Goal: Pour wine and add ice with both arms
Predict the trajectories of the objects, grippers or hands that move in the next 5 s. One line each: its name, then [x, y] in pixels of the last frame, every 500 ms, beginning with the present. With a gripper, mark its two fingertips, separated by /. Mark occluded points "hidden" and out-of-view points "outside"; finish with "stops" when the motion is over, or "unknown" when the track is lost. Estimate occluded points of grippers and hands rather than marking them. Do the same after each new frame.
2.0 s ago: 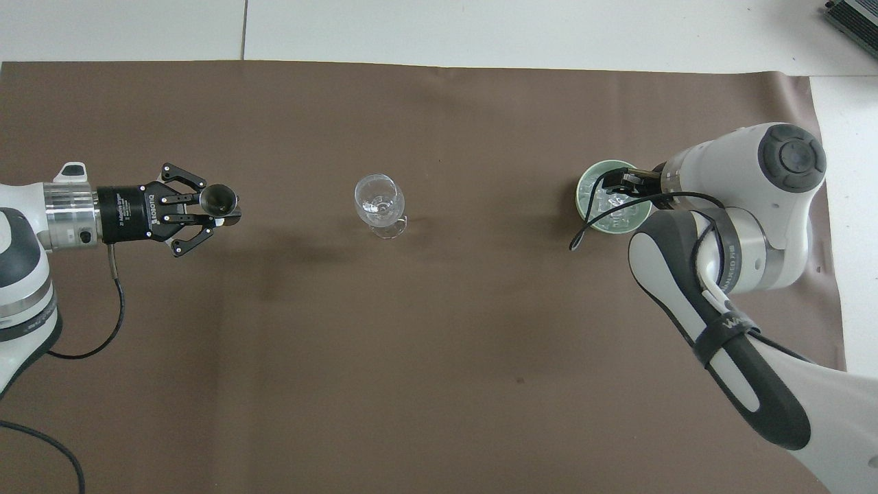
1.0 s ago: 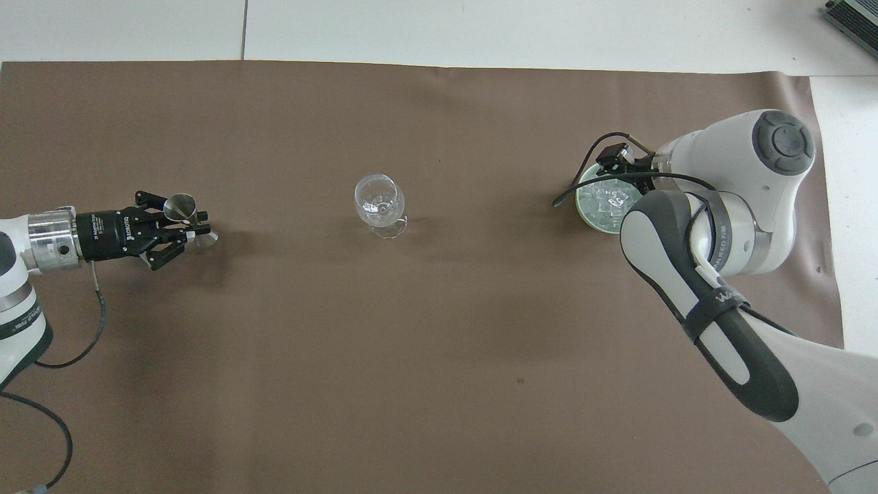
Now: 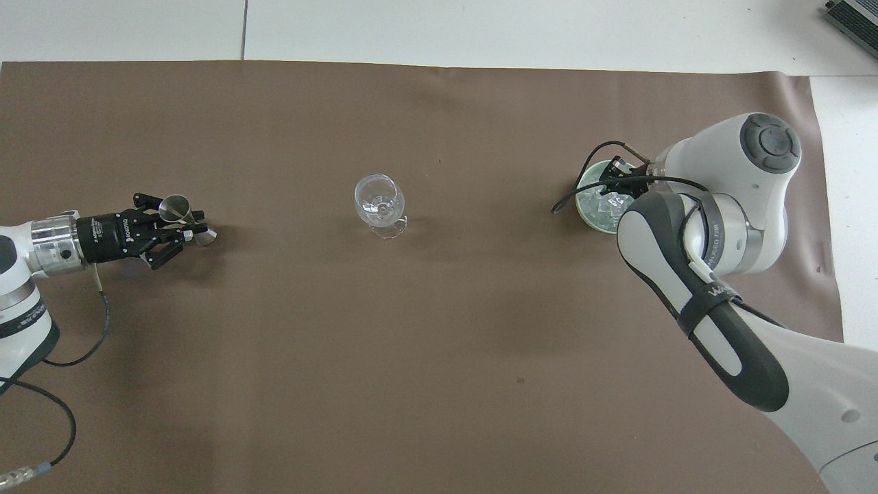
clear ice cube: [608, 193] [608, 193] [617, 173] hidden hidden hidden hidden hidden hidden hidden hidden
robot's left gripper: [202, 214]/[204, 224] [203, 215]/[205, 225] [203, 215]/[206, 226] [202, 213]/[206, 228] [201, 210]/[206, 231] [193, 205]/[202, 247] [174, 205]/[180, 252] [139, 188]/[143, 240] [93, 167]/[89, 226] [76, 155]/[58, 217] [76, 157]/[34, 206]
robot's right gripper: [622, 208]/[600, 189] [617, 204]/[607, 196] [622, 185]/[612, 177] [579, 155]/[566, 149] [496, 180]/[480, 177] [434, 203]/[417, 203] [403, 190]/[386, 189] [392, 190]/[376, 188] [382, 191]/[366, 190] [383, 189]/[368, 188] [376, 193]/[361, 191]

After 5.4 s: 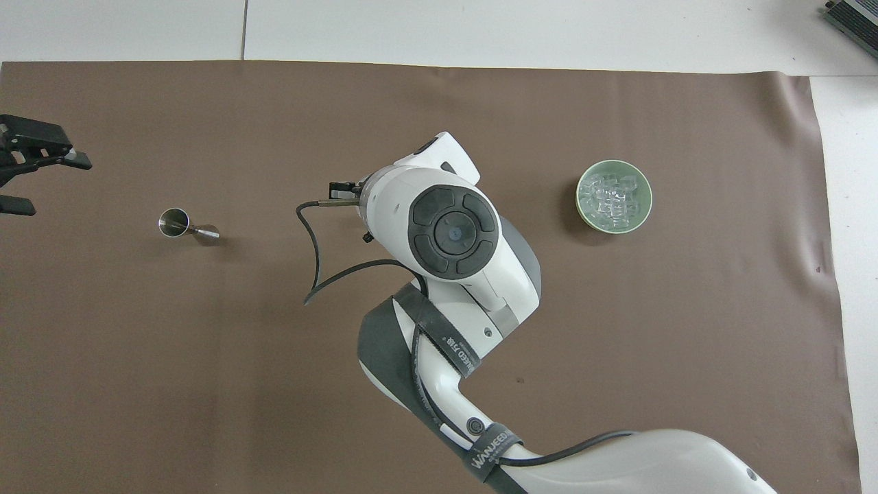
robot's left gripper: [80, 163]/[27, 205] [75, 194]/[3, 217] [103, 221]/[26, 231] [108, 226]/[31, 229] [92, 222]/[14, 227] [90, 221]/[12, 226] [98, 219]/[20, 223] [95, 215]/[16, 219] [90, 217]/[10, 220] [97, 226]/[19, 229] [97, 226]/[18, 229]
robot's right gripper: [379, 190]/[364, 189] [384, 186]/[369, 185] [382, 187]/[367, 186] [385, 188]/[365, 187] [385, 189]/[366, 187] [398, 170]/[377, 169] [484, 149]/[458, 150] [626, 162]/[584, 164] [762, 199]/[697, 206] [820, 215]/[742, 221] [832, 216]/[754, 221]

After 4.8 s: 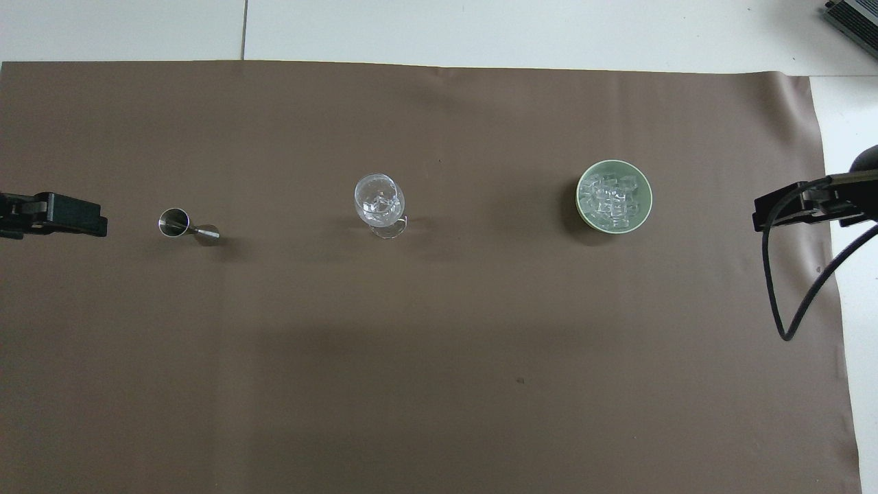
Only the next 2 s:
robot's right gripper: [830, 216]/[751, 221] [842, 213]/[763, 216] outside/[816, 223] outside/[825, 235] outside/[826, 242]

